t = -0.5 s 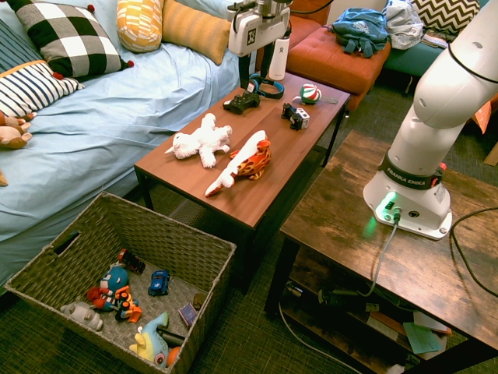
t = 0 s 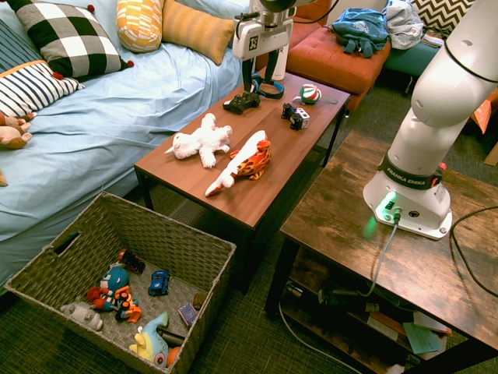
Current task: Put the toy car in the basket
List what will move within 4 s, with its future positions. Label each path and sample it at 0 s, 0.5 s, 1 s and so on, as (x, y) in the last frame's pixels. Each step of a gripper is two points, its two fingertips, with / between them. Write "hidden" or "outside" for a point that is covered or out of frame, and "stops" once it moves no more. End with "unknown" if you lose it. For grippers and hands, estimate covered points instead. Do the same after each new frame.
black and white toy car: (296, 116) (296, 116) (296, 116) (295, 117) (295, 117) (297, 110) (272, 107) (208, 178) (163, 222)
robot gripper: (248, 91)/(268, 83) (268, 100)/(286, 95) (287, 109)/(303, 107) (286, 114)/(301, 111) (286, 118)/(299, 114) (288, 111)/(297, 108) (261, 109)/(269, 101) (192, 179)/(200, 167) (144, 221)/(155, 204)

